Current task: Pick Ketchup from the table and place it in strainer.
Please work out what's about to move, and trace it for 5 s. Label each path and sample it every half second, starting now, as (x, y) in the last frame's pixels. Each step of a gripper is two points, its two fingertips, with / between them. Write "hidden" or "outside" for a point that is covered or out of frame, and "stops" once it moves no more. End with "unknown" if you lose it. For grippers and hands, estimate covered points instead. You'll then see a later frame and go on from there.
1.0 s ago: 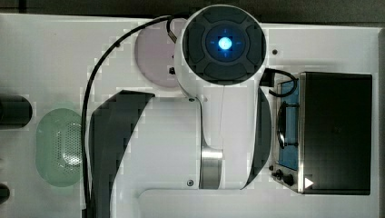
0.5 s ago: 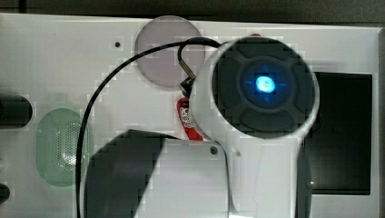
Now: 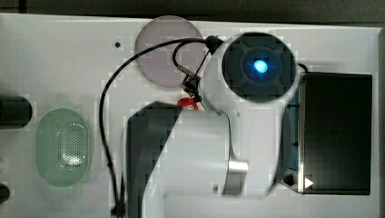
red ketchup bottle: (191, 122) (191, 122) (191, 122) (191, 122) (192, 122) (192, 117) hidden hidden (81, 132) (65, 142) (70, 143)
gripper: (231, 110)/(196, 92) (218, 108)/(187, 110) (211, 108)/(183, 114) (207, 113)/(183, 120) (201, 126)/(180, 133) (199, 122)/(182, 127) (203, 127)/(184, 133) (168, 116)/(144, 120) (97, 136)/(73, 138) (64, 150)/(41, 148) (80, 149)/(51, 145)

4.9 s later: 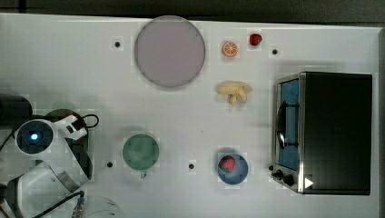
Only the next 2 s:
gripper: (77, 149)/(49, 146) (82, 136)/(51, 128) (112, 124)/(78, 102) (182, 143)/(154, 107) (218, 142)/(194, 104)

